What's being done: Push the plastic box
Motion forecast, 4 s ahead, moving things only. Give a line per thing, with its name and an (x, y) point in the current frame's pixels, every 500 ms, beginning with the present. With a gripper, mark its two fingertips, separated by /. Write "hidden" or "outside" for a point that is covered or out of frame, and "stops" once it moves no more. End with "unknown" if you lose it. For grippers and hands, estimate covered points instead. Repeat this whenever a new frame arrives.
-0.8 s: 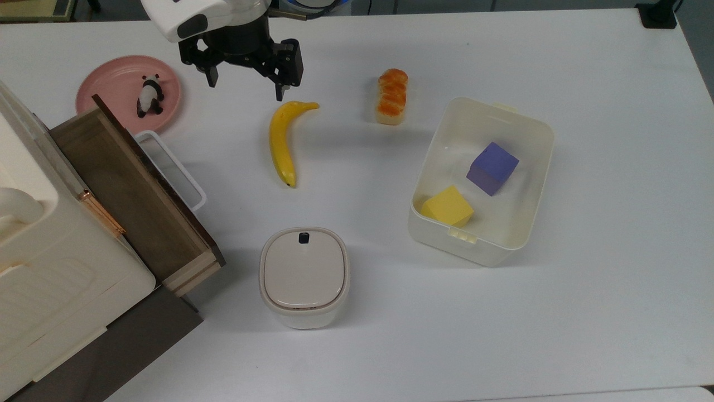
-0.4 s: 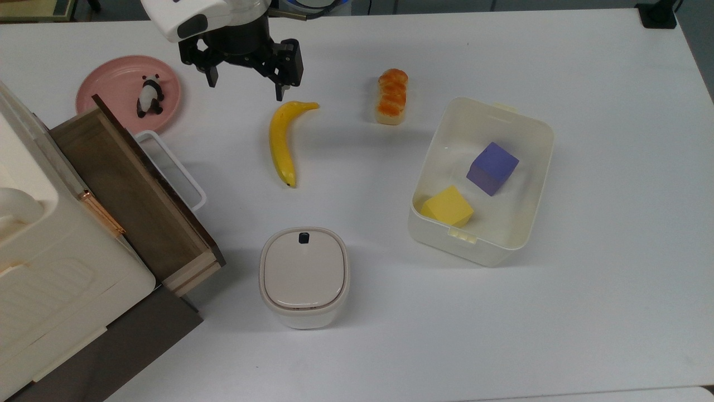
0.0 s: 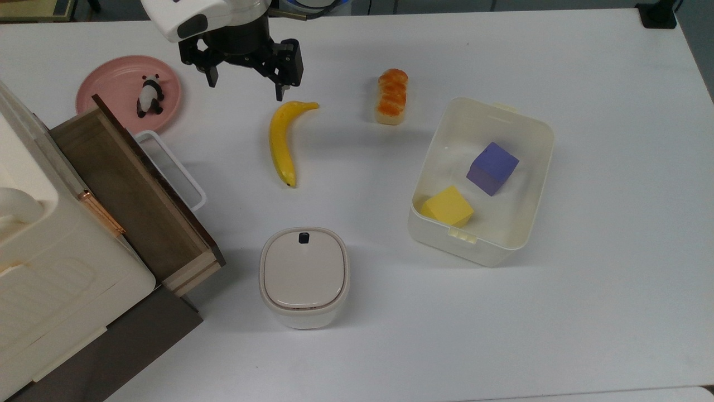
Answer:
translucent plastic box: (481, 181) (481, 181) (481, 181) (481, 181) (481, 181) (481, 181) (488, 184) (501, 189) (507, 192)
purple cube: (492, 169) (492, 169) (492, 169) (492, 169) (492, 169) (492, 169) (501, 173) (515, 179) (521, 183)
yellow cube: (447, 210) (447, 210) (447, 210) (447, 210) (447, 210) (447, 210) (453, 211) (462, 213) (466, 215)
gripper: (216, 83)/(277, 95) (216, 83)/(277, 95) (222, 84)/(282, 96) (229, 91)/(291, 92) (286, 121)/(334, 93) (360, 170)/(387, 132) (396, 177)/(419, 139) (426, 183)/(450, 149) (431, 189)/(453, 154)

